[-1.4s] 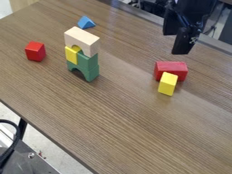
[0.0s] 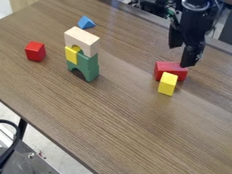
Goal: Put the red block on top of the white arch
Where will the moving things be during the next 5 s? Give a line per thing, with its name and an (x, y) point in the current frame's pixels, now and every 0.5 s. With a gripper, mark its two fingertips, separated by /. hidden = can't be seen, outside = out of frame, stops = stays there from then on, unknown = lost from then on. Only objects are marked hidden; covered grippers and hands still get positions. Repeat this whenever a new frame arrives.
red rectangular block: (171, 71) (171, 71) (169, 69) (166, 64) (162, 59) (152, 24) (125, 4) (105, 0) (90, 3) (77, 7) (71, 15)
black robot gripper: (175, 47)/(187, 66) (177, 50)/(189, 69) (175, 52)/(187, 69) (168, 50)/(179, 65) (160, 49)/(170, 61) (149, 15)/(157, 26) outside outside (91, 0)/(79, 5) (86, 2)/(72, 9) (81, 8)/(65, 16)

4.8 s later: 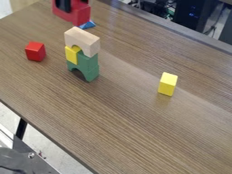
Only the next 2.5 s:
red rectangular block: (71, 10) (72, 21) (80, 26) (84, 29) stops
black robot gripper: (81, 3)/(65, 12) (83, 13)/(66, 22) (89, 19)/(74, 27) (94, 22)/(79, 29) (98, 22)/(80, 30) (98, 18)/(77, 27)

